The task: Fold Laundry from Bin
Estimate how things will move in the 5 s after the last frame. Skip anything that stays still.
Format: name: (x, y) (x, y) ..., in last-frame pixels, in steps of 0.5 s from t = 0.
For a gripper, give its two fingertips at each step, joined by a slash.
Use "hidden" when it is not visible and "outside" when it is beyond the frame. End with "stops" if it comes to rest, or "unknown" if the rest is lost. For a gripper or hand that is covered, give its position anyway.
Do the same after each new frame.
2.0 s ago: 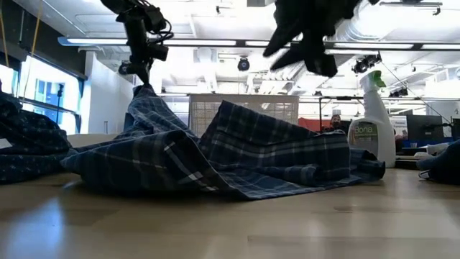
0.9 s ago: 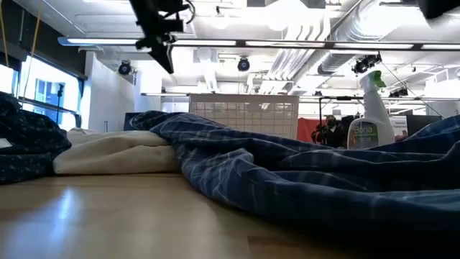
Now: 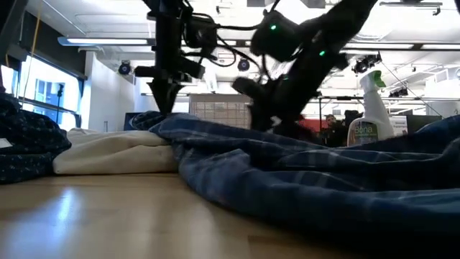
blue plaid shirt: (309, 176) (305, 147) (305, 158) (302, 152) (302, 151) (291, 140) (291, 137) (287, 126) (284, 124) (284, 124) (266, 129)
robot's left gripper: (167, 112)/(164, 113) (157, 80)/(156, 79) (134, 108)/(126, 104) (147, 96)/(138, 96) (156, 124)/(149, 127) (94, 97)/(94, 97) (92, 67)/(91, 66) (136, 25)/(131, 21) (159, 22)/(140, 11) (140, 81)/(131, 80) outside
robot's right gripper: (244, 152)/(253, 158) (186, 33)/(186, 34) (198, 63)/(198, 63) (204, 34)/(204, 34) (204, 33)/(204, 33) outside outside outside outside outside outside

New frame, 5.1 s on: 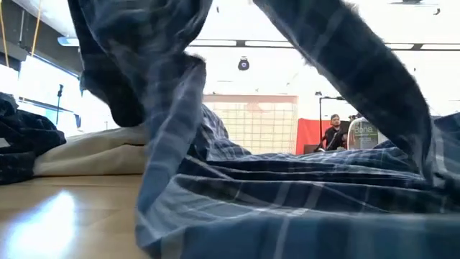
blue plaid shirt: (262, 129) (259, 165) (259, 165) (250, 147) (244, 137) (244, 137) (266, 117) (290, 114) (306, 130) (313, 145) (309, 152)
robot's left gripper: outside (97, 19)/(97, 19) (97, 20)/(97, 20) outside (123, 1)/(123, 1) (124, 3)/(124, 3) (127, 5)/(127, 5) (154, 40)/(154, 40) (158, 90)/(158, 90) (172, 108)/(172, 108) (167, 110)/(166, 111)
robot's right gripper: outside (139, 63)/(140, 65) (182, 62)/(186, 65) (92, 107)/(93, 107) outside outside outside outside outside outside outside

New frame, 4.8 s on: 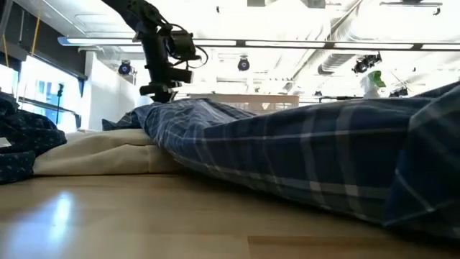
blue plaid shirt: (309, 151) (309, 153) (309, 153) (310, 153) (313, 152) (319, 151) (323, 151) stops
beige garment: (116, 154) (116, 154) (116, 154) (116, 154) (122, 153) (129, 153) stops
robot's left gripper: (171, 118)/(171, 118) (159, 86)/(158, 85) (117, 117)/(115, 114) (133, 132)/(131, 132) (158, 90)/(158, 90) (150, 110)/(150, 110) (153, 98)/(152, 103) (174, 78)/(174, 77) (167, 125)/(167, 125) (168, 107)/(168, 107) (162, 121)/(166, 117)
robot's right gripper: outside outside (380, 58)/(383, 73) (334, 57)/(332, 74) (310, 139)/(308, 147) (453, 205)/(448, 214) (458, 75)/(454, 84) (320, 85)/(321, 88) (263, 78)/(263, 79) (256, 88)/(257, 89) (258, 92)/(261, 97)

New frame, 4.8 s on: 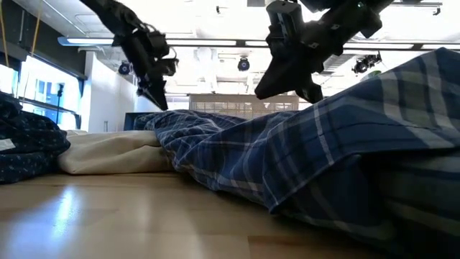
blue plaid shirt: (323, 154) (323, 154) (323, 155) (322, 156) (322, 157) (322, 157) (322, 157) (322, 156) (324, 146) (326, 127) (320, 162)
robot's left gripper: (165, 110)/(166, 110) (160, 135)/(163, 129) (181, 91)/(181, 91) (163, 114)/(163, 114) (169, 84)/(170, 84) (186, 13)/(186, 6) outside (348, 125)/(392, 82) (442, 36)/(445, 33) outside outside
robot's right gripper: (258, 93)/(260, 96) (258, 90)/(262, 97) (259, 65)/(260, 73) (238, 99)/(242, 109) (250, 149)/(254, 159) (316, 42)/(316, 54) outside/(457, 61) outside outside outside outside

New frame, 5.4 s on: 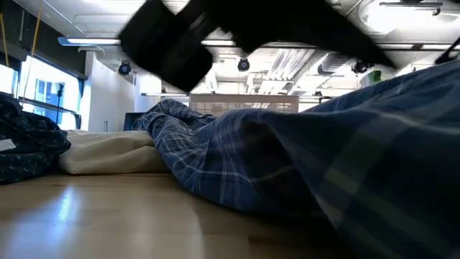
blue plaid shirt: (320, 162) (320, 162) (323, 157) (320, 157) (316, 160) (316, 160) (316, 146) (313, 151) (313, 151) (313, 156) (313, 103)
robot's left gripper: (392, 45)/outside (310, 46)/outside outside outside outside (246, 161)/(254, 156) (385, 202)/(391, 199) outside outside outside outside

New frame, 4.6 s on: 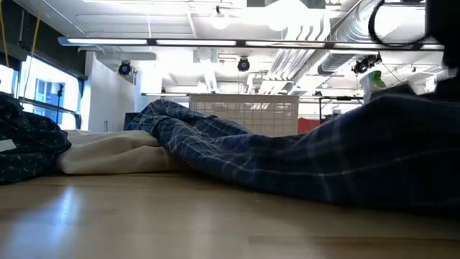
blue plaid shirt: (313, 157) (313, 90) (277, 86) (231, 112) (223, 135) (224, 138) (224, 138) (223, 141) (225, 141) (241, 146) (280, 151)
beige garment: (129, 153) (123, 153) (117, 155) stops
robot's left gripper: outside outside outside outside outside outside outside outside outside (118, 35)/(118, 35) (151, 144)/(151, 144)
robot's right gripper: outside outside outside (216, 32)/(216, 32) (199, 99)/(200, 100) (213, 61)/(219, 70) (208, 60)/(210, 73) (156, 82)/(158, 85) (225, 80)/(226, 82) (270, 165)/(270, 165) (327, 147)/(327, 147)

